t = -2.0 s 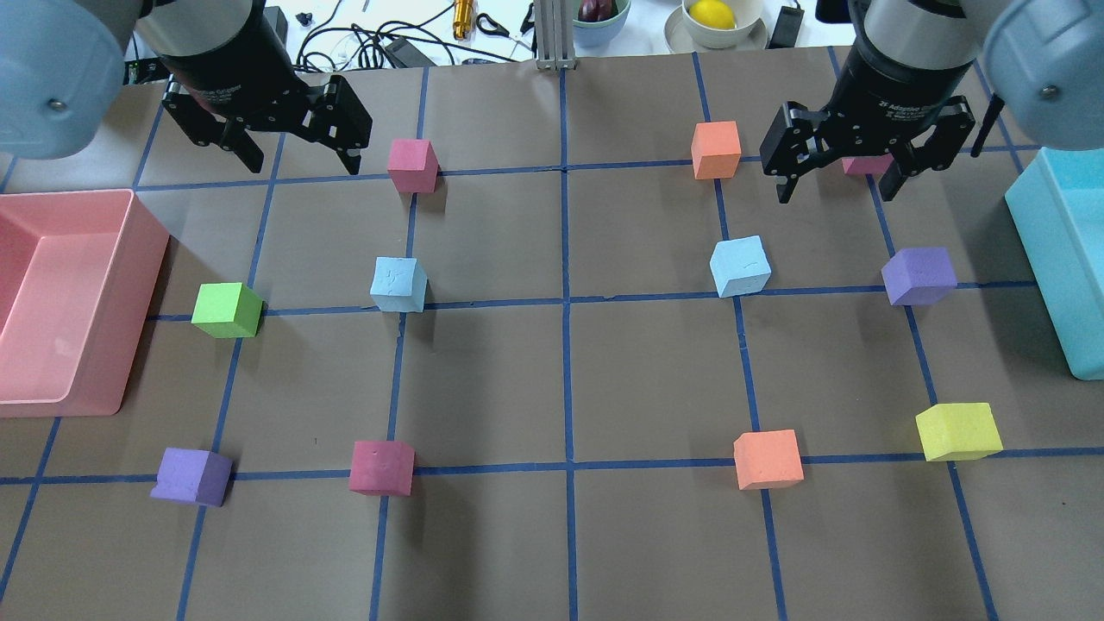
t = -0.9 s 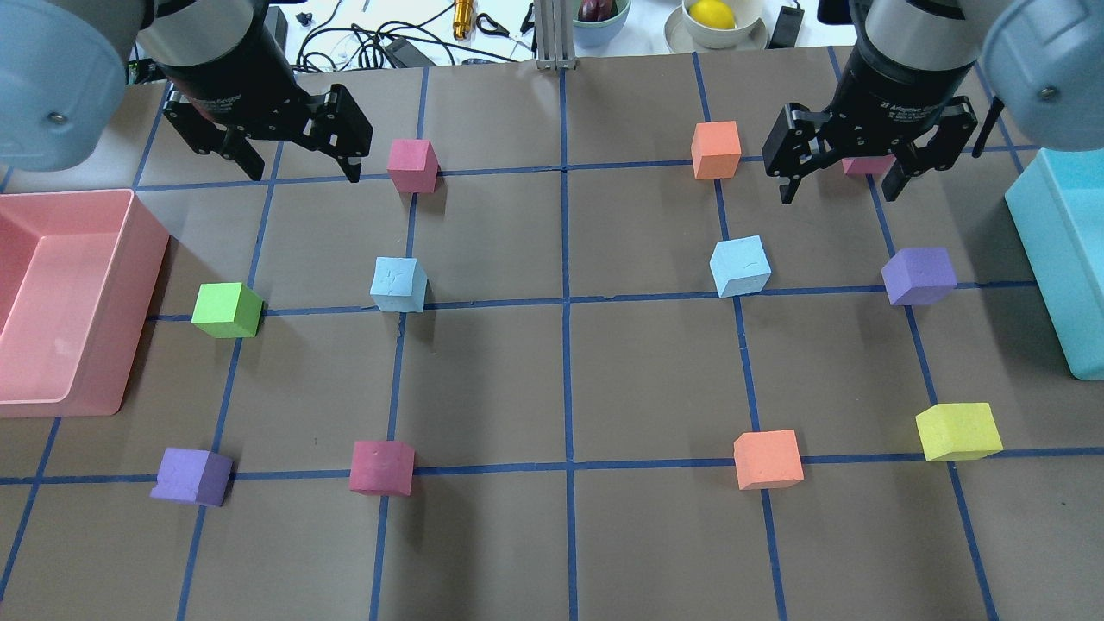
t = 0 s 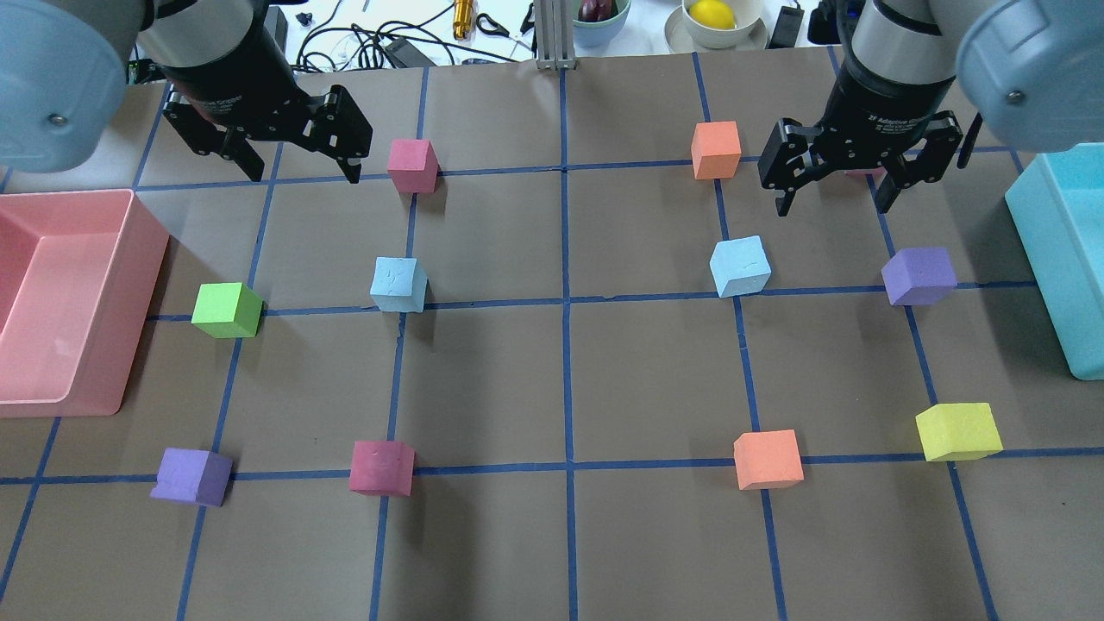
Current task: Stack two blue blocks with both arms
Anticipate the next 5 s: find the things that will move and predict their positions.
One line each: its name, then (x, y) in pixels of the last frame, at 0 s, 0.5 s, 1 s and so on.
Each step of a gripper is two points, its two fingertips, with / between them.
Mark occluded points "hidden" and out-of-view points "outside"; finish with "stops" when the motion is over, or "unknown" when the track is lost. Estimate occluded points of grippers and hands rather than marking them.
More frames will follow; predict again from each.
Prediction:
light blue block: (740, 266) (740, 266) (740, 266) (740, 266) (742, 266) (734, 257) (676, 234) (619, 210) (576, 194) (571, 199) (571, 202)
robot's left gripper: (266, 172)/(354, 174) (266, 172)/(354, 174) (266, 172)/(354, 174) (266, 172)/(354, 174) (265, 172)/(354, 174) (266, 173)/(354, 175) (261, 181)/(347, 184) (286, 193)/(361, 197) (313, 223)/(381, 227) (330, 234)/(393, 237) (344, 250)/(405, 253)
robot's right gripper: (784, 208)/(875, 206) (756, 210)/(832, 207) (731, 223)/(797, 217) (720, 255)/(781, 249) (715, 264)/(771, 259) (723, 250)/(758, 246) (665, 195)/(702, 193) (588, 181)/(623, 182) (561, 188)/(594, 190) stops

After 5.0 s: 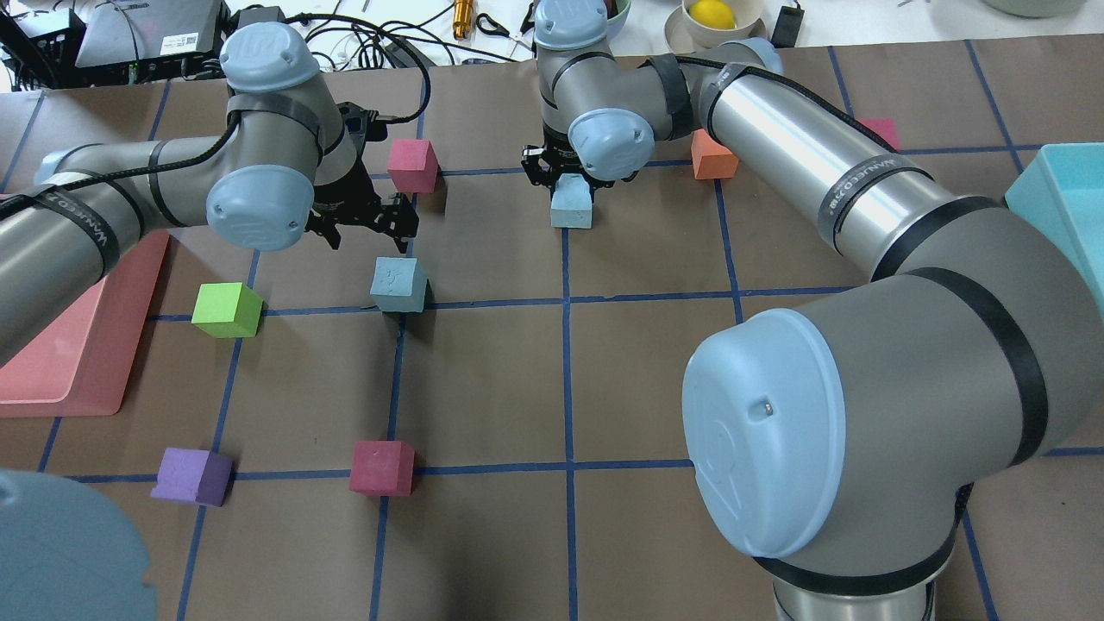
light blue block: (398, 285) (398, 285) (398, 285) (402, 279) (412, 247) (461, 182) (535, 167) (542, 170) (554, 180) (559, 186) (560, 186)
robot's left gripper: (344, 250)/(405, 253) (357, 263)/(415, 266) (364, 280)/(420, 284) (383, 280)/(416, 281) (404, 227)/(439, 226) (473, 165)/(509, 161) (517, 168)/(550, 164) (533, 176)/(565, 173) (539, 183)/(571, 180) stops
robot's right gripper: (559, 196)/(592, 197) (551, 201)/(584, 203) (545, 198)/(595, 199) (577, 164)/(639, 168) (672, 152)/(745, 156) (730, 213)/(814, 218) (748, 222)/(837, 226) (755, 219)/(844, 221) stops

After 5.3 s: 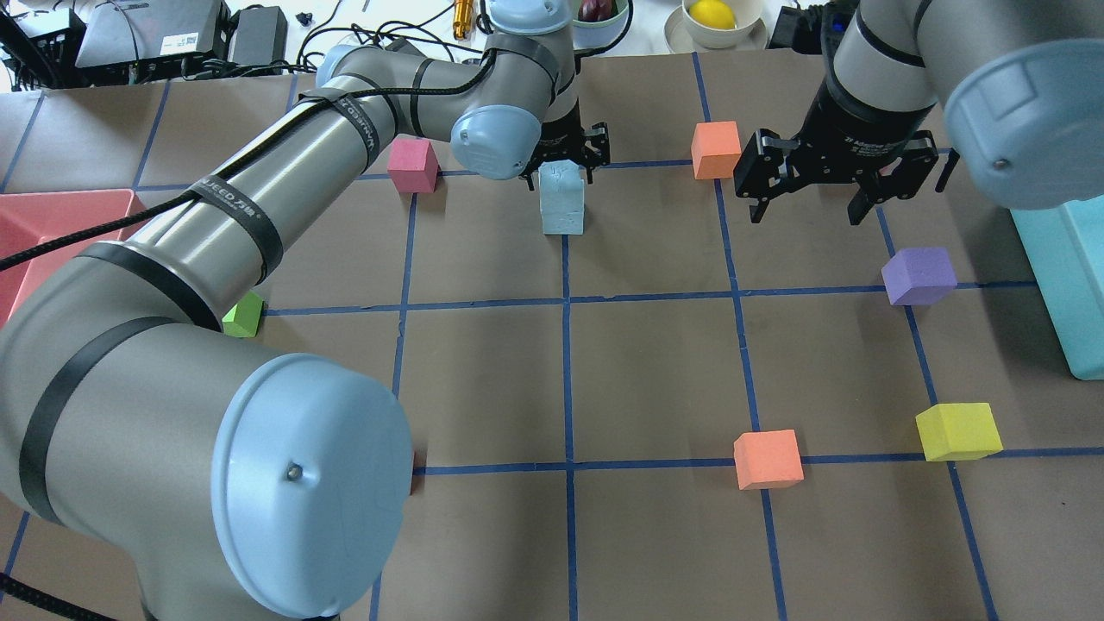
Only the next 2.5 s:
robot's left gripper: (535, 185)/(584, 180) (522, 167)/(583, 157) (404, 152)/(473, 153) (285, 179)/(365, 184) (255, 196)/(342, 202) (248, 177)/(335, 182)

